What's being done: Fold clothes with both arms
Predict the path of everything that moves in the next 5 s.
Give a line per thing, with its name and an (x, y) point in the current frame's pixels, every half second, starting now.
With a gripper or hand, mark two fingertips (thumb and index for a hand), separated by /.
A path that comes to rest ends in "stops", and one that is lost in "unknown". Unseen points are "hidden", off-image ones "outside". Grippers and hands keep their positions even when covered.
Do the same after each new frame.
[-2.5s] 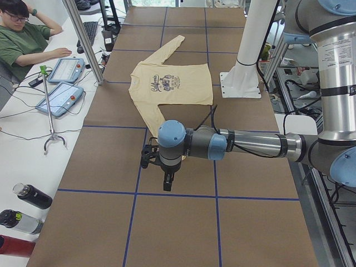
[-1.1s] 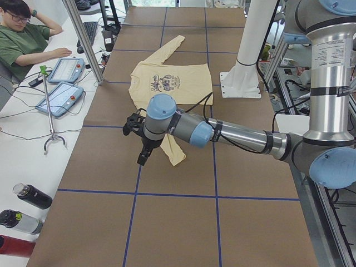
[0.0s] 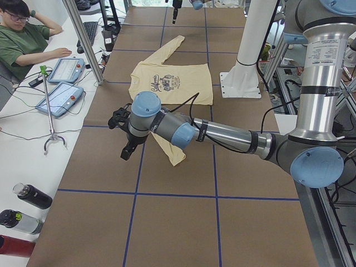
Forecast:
hand on the left: (25, 12)/(20, 7) (25, 12)/(20, 7) (25, 12)/(21, 7) (25, 11)/(20, 7) (24, 11)/(19, 7) (22, 16)/(19, 10) (21, 20)/(18, 12) stops
robot's right gripper: (174, 24)/(174, 21) (177, 33)/(177, 29) (179, 36)/(179, 32) (180, 38)/(180, 34) (180, 38)/(180, 36) (180, 37)/(180, 37) (177, 32)/(177, 32) (163, 33)/(163, 32) (152, 42)/(152, 42) (143, 60)/(143, 60) (142, 77)/(143, 76)

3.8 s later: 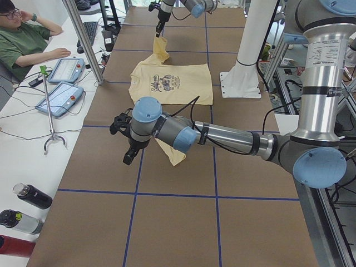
robot's left gripper: (129, 162)/(140, 145) (129, 162)/(141, 146) (129, 163)/(141, 146) (129, 163)/(141, 146) (127, 156)/(139, 141) (139, 146)/(151, 134) (157, 152)/(166, 139) (167, 154)/(175, 142) (177, 157)/(185, 146) (181, 156)/(187, 149) (182, 157)/(187, 150)
robot's right gripper: (157, 38)/(157, 37) (144, 54)/(145, 54) (143, 72)/(143, 72) (141, 80)/(144, 76) (141, 73)/(147, 66) (148, 53)/(152, 46) (156, 33)/(157, 27) (162, 21)/(161, 15) (165, 19)/(164, 13) stops

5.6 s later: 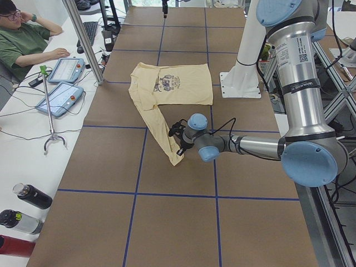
yellow long-sleeve shirt: (166, 93) (167, 91) (167, 89) (168, 87) stops
robot's left gripper: (181, 153)/(181, 153) (169, 135)/(169, 135) (153, 98)/(153, 98) (145, 67)/(145, 67) (146, 56)/(146, 56) (155, 52)/(155, 52) (156, 52)/(156, 46) (158, 60)/(161, 51) (165, 80)/(170, 70) (179, 97)/(183, 87) (199, 104)/(201, 93)
robot's right gripper: (165, 18)/(164, 13) (165, 18)/(164, 12) (165, 18)/(164, 12) (165, 18)/(164, 12) (165, 18)/(164, 12) (165, 18)/(164, 12) (165, 18)/(164, 12) (164, 22)/(164, 16) (171, 44)/(172, 38) (187, 58)/(189, 53) (194, 63)/(195, 57)

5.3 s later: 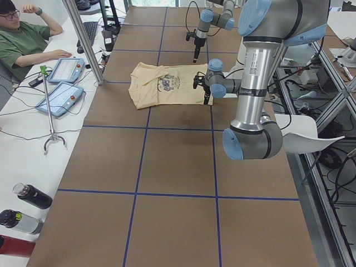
robot's left gripper: (205, 104)/(207, 94) (209, 105)/(209, 98) (210, 105)/(210, 100) (211, 105)/(212, 101) (211, 104)/(212, 103) (212, 102)/(212, 102) stops
robot's right gripper: (194, 63)/(195, 57) (194, 63)/(195, 57) (194, 63)/(195, 57) (194, 63)/(195, 57) (194, 63)/(195, 57) (198, 65)/(199, 59) (203, 67)/(204, 61) (205, 66)/(205, 61) (206, 66)/(206, 62) stops

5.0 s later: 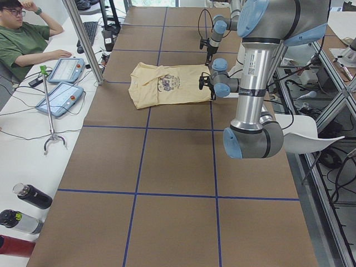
yellow long-sleeve shirt: (169, 85) (169, 84) (175, 84) (181, 83) (185, 83) (181, 84) (178, 84) stops
hand on the left: (23, 9)/(20, 5) (21, 9)/(18, 6) (20, 12)/(17, 9) (20, 15)/(16, 12) (19, 17)/(16, 15) stops
robot's left gripper: (212, 99)/(212, 99) (212, 98)/(212, 97) (216, 86)/(216, 86) (227, 67)/(227, 67) (213, 74)/(213, 73) (186, 82)/(186, 82) (176, 83)/(176, 82) (171, 91)/(171, 91) (168, 102)/(168, 102) (167, 101)/(169, 95) (177, 103)/(180, 93)
robot's right gripper: (206, 66)/(206, 65) (206, 65)/(206, 65) (205, 55)/(205, 55) (221, 38)/(221, 38) (208, 47)/(208, 47) (182, 48)/(182, 48) (172, 50)/(172, 50) (165, 56)/(165, 56) (162, 60)/(162, 60) (161, 60)/(162, 58) (159, 55)/(163, 50)

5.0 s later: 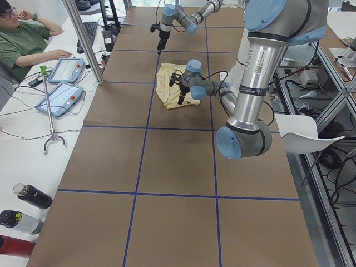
yellow long-sleeve shirt: (177, 85) (177, 85) (177, 85) (177, 85) (177, 85) (177, 85) (174, 87) (165, 90) (158, 94) (154, 97) (154, 97)
hand on the right: (67, 52)/(72, 54) (67, 52)/(72, 54) (67, 51)/(72, 53) (66, 51)/(70, 51) (65, 50)/(69, 49) (64, 49)/(67, 49) (63, 49)/(66, 51) (63, 50)/(66, 52) (62, 49)/(65, 52) stops
robot's left gripper: (178, 104)/(182, 93) (191, 104)/(194, 95) (193, 104)/(195, 99) (195, 104)/(196, 99) (197, 104)/(198, 100) (198, 103)/(198, 103) (189, 104)/(189, 104) (156, 104)/(157, 104) (129, 107)/(130, 107) (123, 109)/(125, 107) (128, 111)/(135, 104)
robot's right gripper: (159, 55)/(163, 50) (160, 54)/(163, 49) (160, 54)/(163, 49) (160, 54)/(163, 49) (160, 54)/(163, 49) (160, 54)/(163, 49) (160, 55)/(163, 50) (160, 55)/(164, 50) (160, 55)/(163, 50) (160, 55)/(163, 51) (157, 62)/(161, 58)

